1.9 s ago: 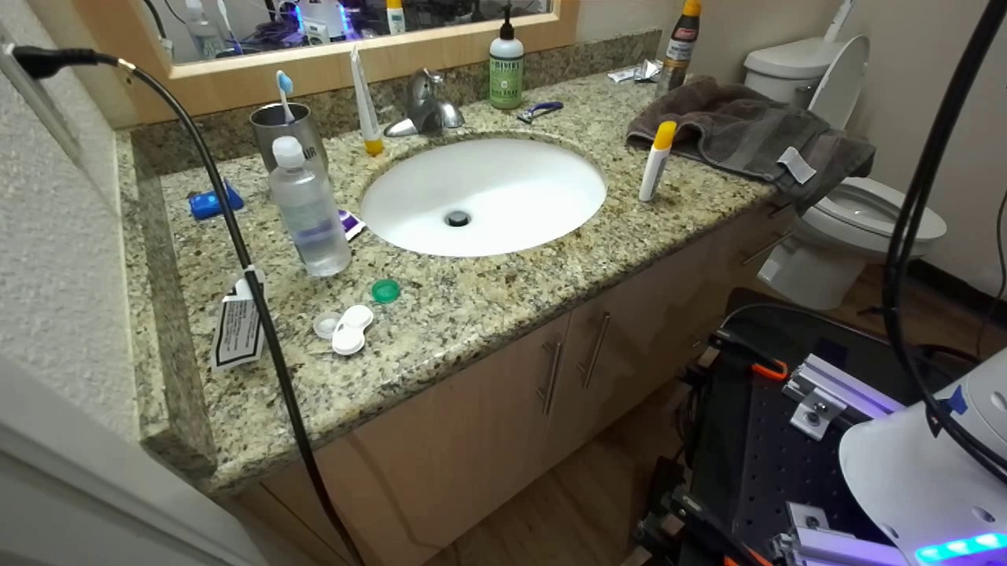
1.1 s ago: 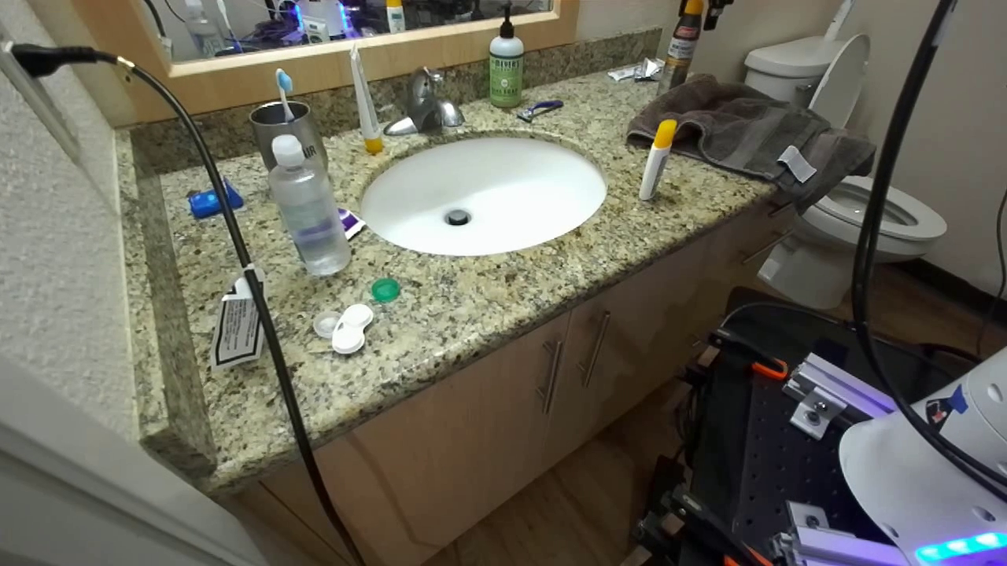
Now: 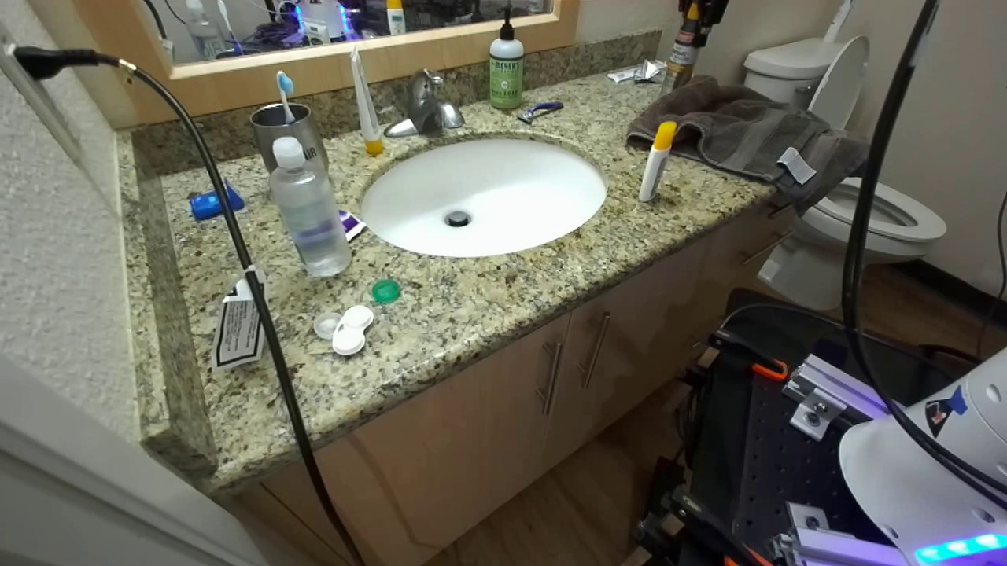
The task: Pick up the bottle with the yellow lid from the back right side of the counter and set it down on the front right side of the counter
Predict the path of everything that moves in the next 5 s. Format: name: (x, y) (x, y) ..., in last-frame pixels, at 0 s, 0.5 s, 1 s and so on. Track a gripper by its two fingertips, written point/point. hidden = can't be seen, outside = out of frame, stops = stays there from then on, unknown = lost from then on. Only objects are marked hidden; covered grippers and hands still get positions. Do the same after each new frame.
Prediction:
spray bottle with yellow lid: (683, 52) (679, 25) (688, 6) (725, 3) (758, 7) (763, 13) (756, 24) (744, 46) (721, 62) (711, 75) (701, 92)
black robot gripper: (678, 35)/(700, 46) outside outside outside outside outside outside (730, 11)/(774, 17) (710, 34)/(755, 40) (698, 50)/(741, 57) (686, 69)/(728, 76)

